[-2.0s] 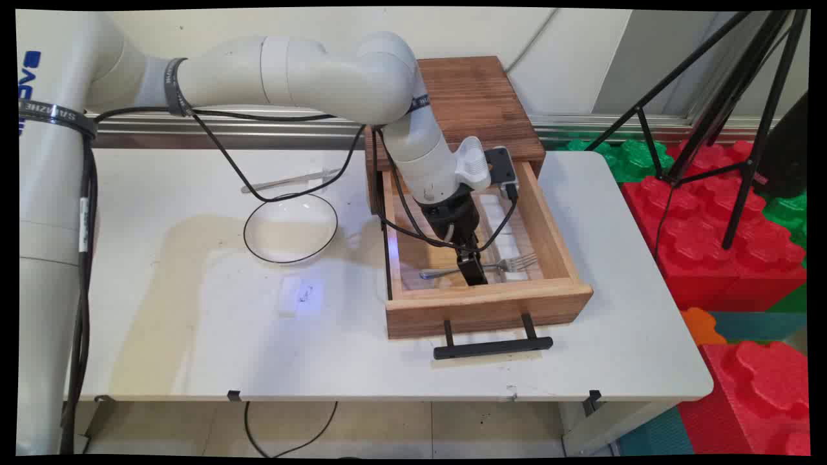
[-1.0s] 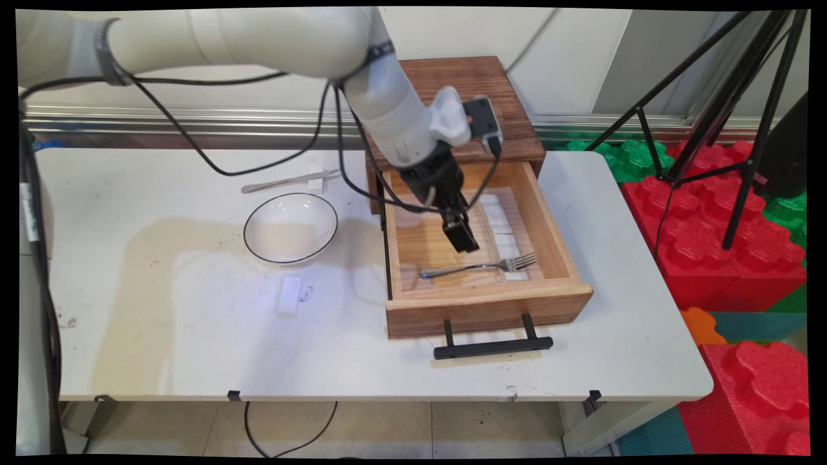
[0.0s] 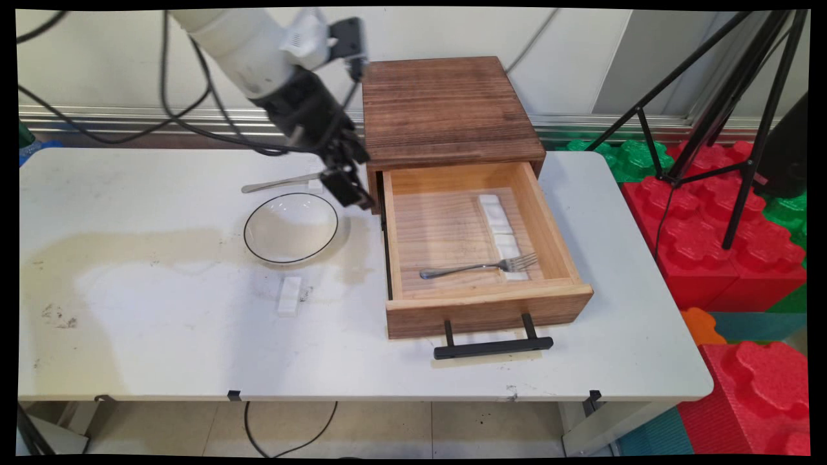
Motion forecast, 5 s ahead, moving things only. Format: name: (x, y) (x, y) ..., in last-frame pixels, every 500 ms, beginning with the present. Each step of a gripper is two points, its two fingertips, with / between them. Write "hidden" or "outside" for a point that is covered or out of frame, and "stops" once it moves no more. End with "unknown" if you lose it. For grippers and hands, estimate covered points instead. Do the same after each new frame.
black robot gripper: (349, 204)/(370, 205) (298, 187)/(321, 189) (285, 170)/(303, 172) (279, 165)/(292, 168) (273, 162)/(282, 167) (270, 167)/(275, 173) (277, 173)/(282, 180) (287, 178)/(292, 187) (295, 176)/(299, 187) (297, 176)/(300, 184) (292, 161)/(295, 169)

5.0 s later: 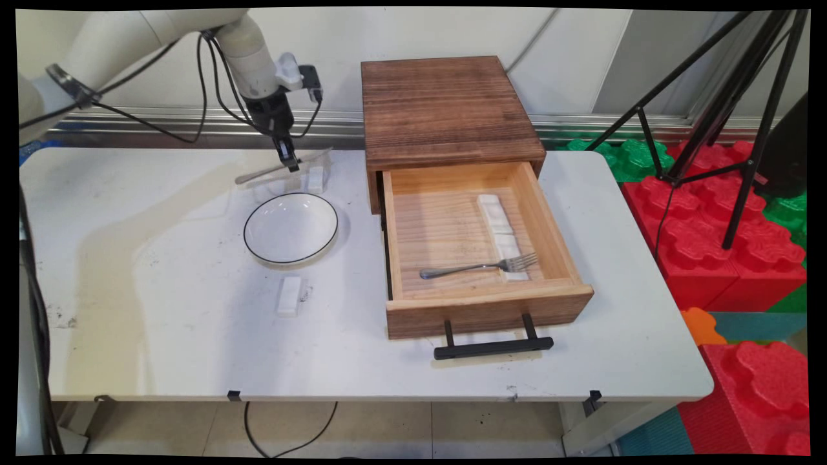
silver table knife: (284, 165) (277, 135) (289, 107) (312, 93) (354, 87) (396, 110) (438, 133) (477, 156) (480, 177) (474, 193) (468, 205)
black robot gripper: (292, 161)/(295, 169) (285, 130)/(290, 138) (297, 102)/(302, 111) (319, 88)/(326, 97) (359, 83)/(366, 93) (402, 106)/(408, 116) (445, 128)/(450, 139) (485, 151)/(490, 162) (484, 173)/(489, 183) (478, 190)/(483, 199) (473, 202)/(477, 211)

